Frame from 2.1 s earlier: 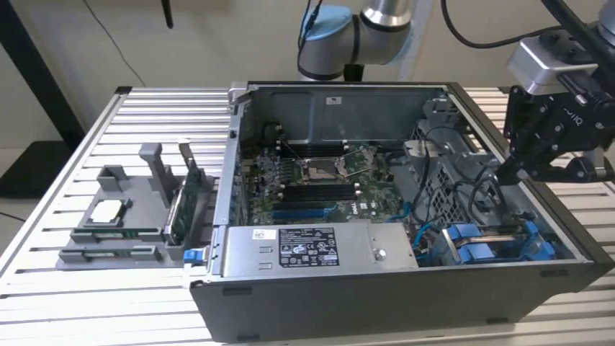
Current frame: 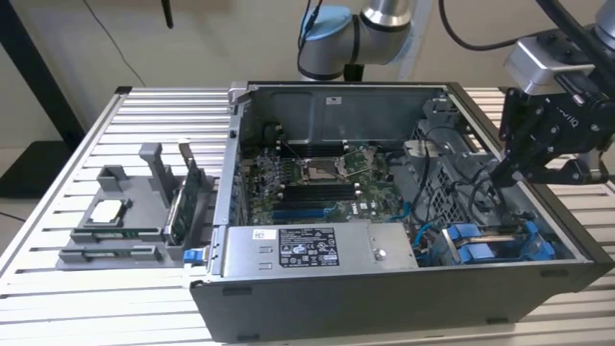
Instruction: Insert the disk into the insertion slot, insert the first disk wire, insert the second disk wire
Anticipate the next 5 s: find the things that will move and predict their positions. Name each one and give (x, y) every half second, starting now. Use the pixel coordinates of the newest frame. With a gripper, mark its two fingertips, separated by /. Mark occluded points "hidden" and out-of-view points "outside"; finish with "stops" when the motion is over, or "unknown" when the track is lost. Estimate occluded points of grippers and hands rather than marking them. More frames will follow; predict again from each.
gripper: (500, 179)/(502, 183) (497, 182)/(500, 186) (495, 186)/(498, 191) (495, 191)/(498, 196) (498, 198)/(500, 203) (499, 201)/(502, 206) (499, 202)/(502, 207) (496, 206)/(499, 211) stops

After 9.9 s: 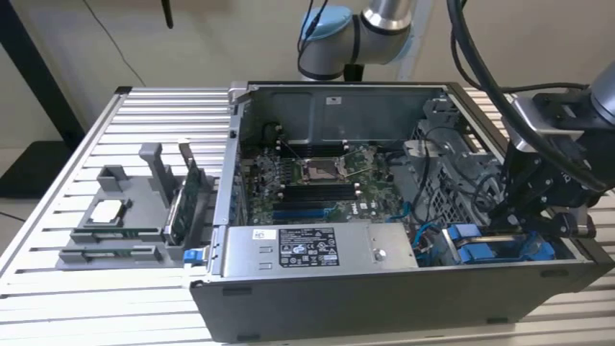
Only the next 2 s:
gripper: (499, 219)/(501, 224) (498, 220)/(500, 224) (497, 221)/(499, 227) (500, 212)/(505, 222) (505, 206)/(510, 216)

